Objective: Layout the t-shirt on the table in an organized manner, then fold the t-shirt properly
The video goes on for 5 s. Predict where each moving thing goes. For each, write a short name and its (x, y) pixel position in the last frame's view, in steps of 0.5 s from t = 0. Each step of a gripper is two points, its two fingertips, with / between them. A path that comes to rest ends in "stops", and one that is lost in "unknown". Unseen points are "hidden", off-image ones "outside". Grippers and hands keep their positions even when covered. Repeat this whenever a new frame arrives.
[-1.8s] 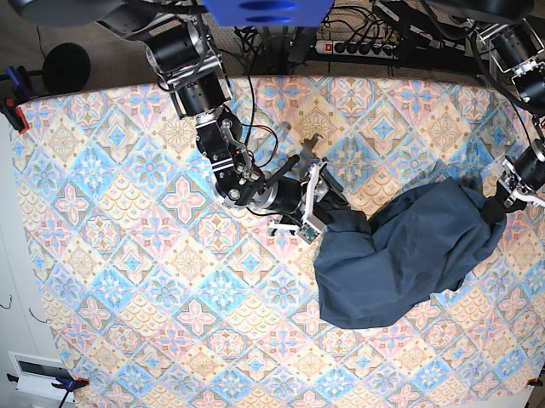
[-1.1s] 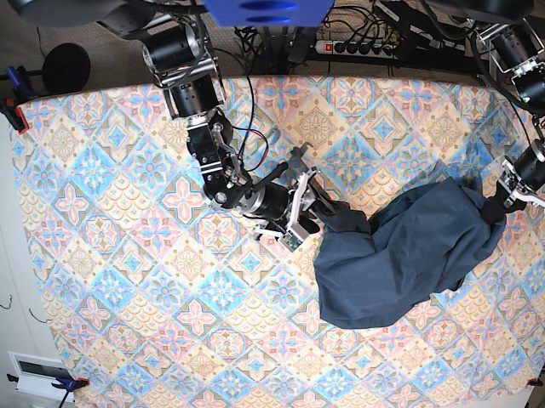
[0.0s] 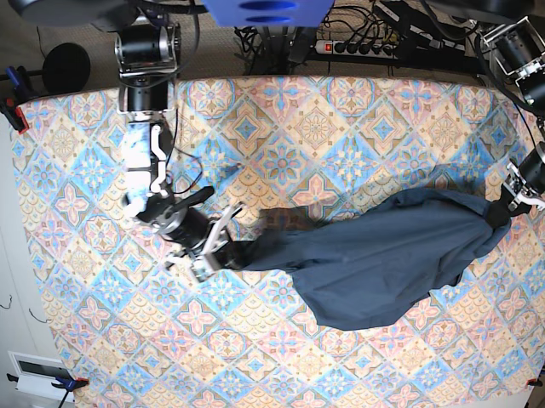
dark blue t-shirt: (385, 253) (358, 253) (340, 250) (350, 234) (343, 230) (337, 227) (329, 225) (329, 225) (329, 226) (329, 227) (317, 238)
robot's left gripper: (485, 218)/(485, 218) (486, 226)/(486, 227) (480, 184)/(480, 184) (458, 121)/(457, 121) (459, 106)/(455, 109) (455, 106)/(446, 118) (422, 102)/(408, 106) (375, 83)/(363, 86) (374, 80)/(366, 87) (357, 96)/(351, 102) (388, 165)/(387, 165)
robot's right gripper: (243, 258)/(243, 259) (152, 285)/(151, 285) (146, 285)/(146, 285) (151, 272)/(150, 272) (142, 275)/(141, 276) (136, 272)/(135, 273) (120, 267)/(119, 268) stops

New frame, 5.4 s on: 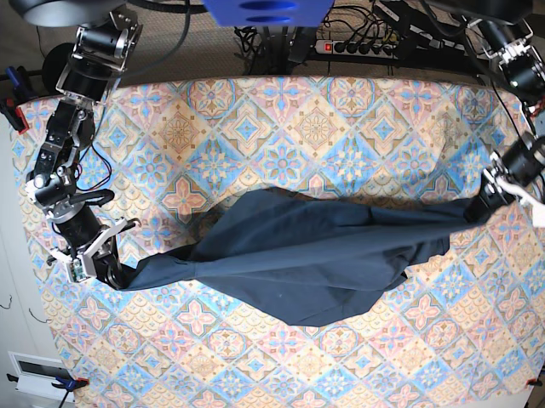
dark blue t-shirt: (302, 252) (313, 257) (286, 329) (221, 368) (258, 301) (267, 271) (261, 260) stops
robot's left gripper: (462, 210)/(461, 210) (457, 287)/(457, 287) outside outside (417, 250)/(417, 250) (433, 212)/(433, 212) (432, 188)/(418, 186) (440, 201)/(426, 202) (423, 171)/(410, 174) (408, 205)/(382, 208) (411, 210)/(382, 213)
robot's right gripper: (121, 278)/(120, 278) (130, 299)/(129, 299) (80, 403)/(80, 403) outside (105, 268)/(104, 268) (118, 212)/(117, 213) (105, 187)/(105, 188) (105, 182)/(105, 182) (106, 182)/(105, 183) (112, 180)/(111, 181) (103, 182)/(103, 182)

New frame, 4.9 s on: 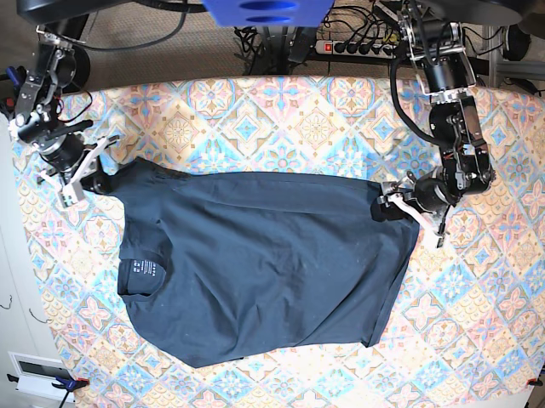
dark blue t-shirt: (261, 258) (261, 258) (260, 249) (262, 234) (252, 224) (252, 219) (286, 201) (304, 196) (308, 200) stops
robot's left gripper: (403, 205)/(375, 208) (395, 202)/(377, 205) (401, 173)/(399, 173) (417, 163)/(416, 163) (417, 151)/(415, 151) (430, 167)/(429, 167) (487, 171)/(486, 170) (512, 216)/(510, 215) (476, 264)/(475, 263) stops
robot's right gripper: (107, 182)/(106, 182) (104, 182)/(103, 183) (97, 183)/(96, 183) (100, 141)/(100, 141) (96, 124)/(95, 124) (15, 183)/(14, 183) (15, 198)/(14, 198) (157, 150)/(146, 159) (217, 127)/(211, 140) (239, 127)/(230, 156) (231, 119)/(223, 142)

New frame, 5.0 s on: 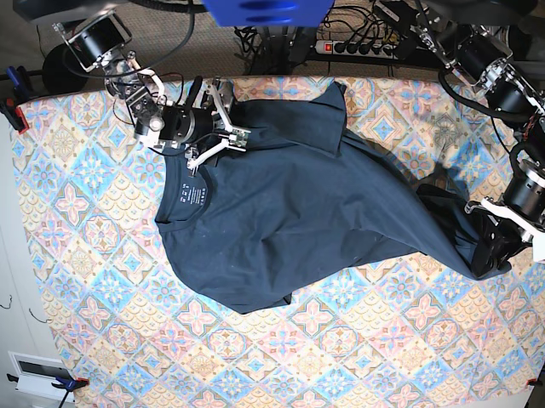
dark blue t-shirt: (308, 201) (303, 198) (299, 189) (297, 178) (301, 206) (314, 238) (318, 244) (314, 243) stops
robot's left gripper: (474, 265)/(473, 264) (467, 249)/(466, 249) (510, 181)/(508, 181) outside outside (529, 295)/(528, 295) (501, 313)/(499, 315) (494, 269)/(485, 275) (487, 183)/(467, 192) (443, 183)/(432, 188) (475, 232)/(475, 232)
robot's right gripper: (231, 117)/(223, 142) (215, 134)/(214, 136) (155, 152)/(154, 153) (65, 177)/(64, 178) (66, 247)/(65, 248) (119, 317)/(118, 317) (159, 316)/(148, 319) (159, 289)/(145, 295) (176, 218)/(163, 226) (179, 207)/(167, 215) (175, 185)/(163, 193)

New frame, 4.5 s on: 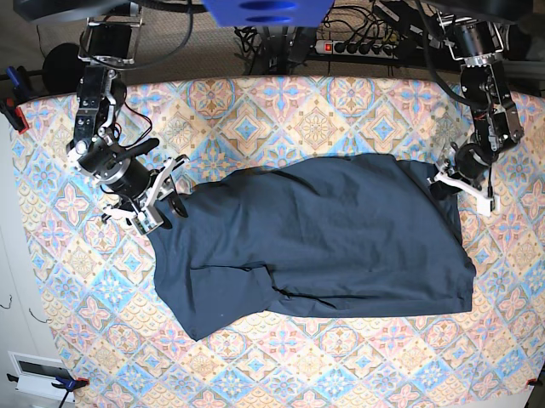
dark blue t-shirt: (312, 243) (312, 243) (312, 243) (305, 243) (310, 240) (350, 231) (351, 229) (351, 229) (351, 229) (342, 233) (307, 252)
robot's left gripper: (440, 187)/(433, 190) (478, 230)/(477, 230) (465, 184)/(446, 192) (427, 186)/(426, 187) (497, 232)/(497, 232) (509, 224)/(508, 225) (510, 222)/(510, 223) (510, 222)/(509, 223) (510, 222)/(509, 223) (505, 223)/(505, 225) (481, 255)/(480, 256)
robot's right gripper: (180, 207)/(167, 215) (174, 186)/(162, 193) (174, 186)/(161, 194) (172, 187)/(160, 194) (166, 185)/(153, 193) (197, 152)/(187, 161) (222, 161)/(209, 172) (232, 172)/(210, 184) (239, 165)/(219, 176) (215, 174)/(213, 175) (140, 291)/(138, 292)

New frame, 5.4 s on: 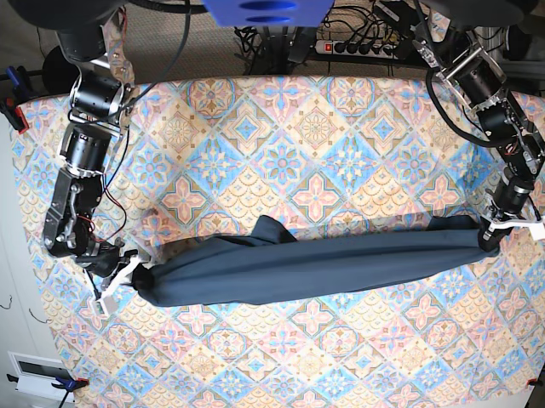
dark blue t-shirt: (310, 264) (320, 260) stops
robot's left gripper: (482, 244)/(482, 245) (480, 245)/(479, 246) (479, 272)/(478, 273) (481, 281)/(481, 282) (480, 279)/(480, 280) (480, 279)/(479, 280) (480, 279)/(479, 280) (481, 279)/(480, 280) (480, 279)/(479, 280) (479, 274)/(478, 275) (479, 274)/(479, 275)
robot's right gripper: (151, 279)/(149, 279) (189, 255)/(172, 265) (253, 183)/(243, 197) (256, 210)/(246, 224) (256, 207)/(247, 220) (258, 224)/(249, 238) (285, 211)/(277, 225) (293, 211)/(285, 225) (278, 220)/(270, 234) (275, 208)/(268, 223) (276, 207)/(267, 220)

